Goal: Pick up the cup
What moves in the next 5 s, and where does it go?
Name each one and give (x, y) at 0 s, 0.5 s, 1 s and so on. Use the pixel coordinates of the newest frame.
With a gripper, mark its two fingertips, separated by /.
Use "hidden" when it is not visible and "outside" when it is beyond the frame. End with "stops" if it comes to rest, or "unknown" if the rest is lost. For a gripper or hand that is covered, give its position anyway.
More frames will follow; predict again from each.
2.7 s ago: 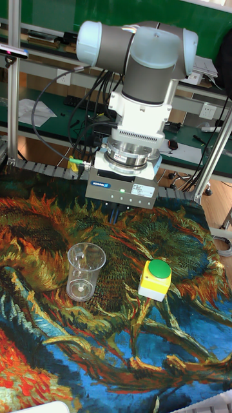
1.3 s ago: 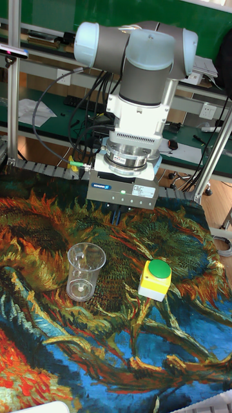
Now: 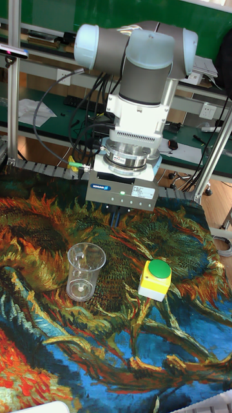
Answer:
robot gripper: (112, 226)/(116, 227) (111, 227)/(115, 228) (110, 228)/(114, 229) (109, 227)/(113, 228) (108, 226)/(112, 226) (105, 228)/(109, 228) (103, 235)/(107, 236) (100, 243)/(104, 244) (96, 247)/(100, 248) (89, 246)/(93, 247) (83, 246)/(87, 246)

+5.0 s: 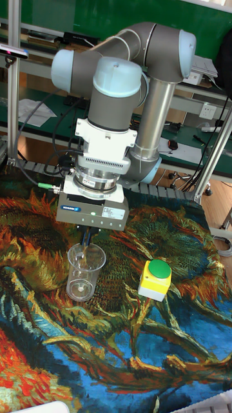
robot gripper: (83, 246)/(87, 246) (81, 245)/(85, 246) (79, 249)/(84, 249) (78, 260)/(82, 261) (80, 259)/(84, 260) (83, 256)/(87, 257) (81, 253)/(91, 254) (77, 250)/(95, 252) (73, 247)/(100, 250) (70, 249)/(104, 253) (68, 254)/(107, 259)

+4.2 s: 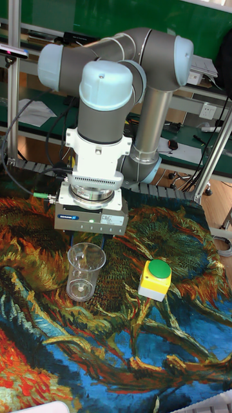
robot gripper: (71, 246)/(102, 249) (69, 251)/(105, 255) (67, 256)/(108, 260) (65, 257)/(111, 261) (63, 259)/(111, 263) (62, 261)/(108, 266) (61, 262)/(107, 267) (59, 263)/(107, 267) (60, 263)/(106, 268) (64, 264)/(104, 268) (63, 263)/(103, 268)

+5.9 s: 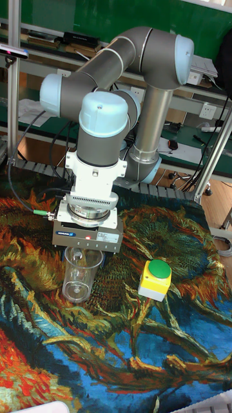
clear plastic cup: (81, 271) (82, 265) (82, 259) (83, 251) (84, 241) (85, 234) (86, 228) (84, 229) (83, 230) (81, 230) (79, 229)
robot gripper: (62, 261)/(102, 267) (63, 255)/(103, 259) (63, 248)/(105, 252) (63, 240)/(106, 244) (64, 230)/(108, 233) (66, 222)/(109, 226) (67, 215)/(110, 220) (66, 217)/(108, 221) (65, 218)/(106, 222) (64, 218)/(103, 223) (62, 218)/(101, 222)

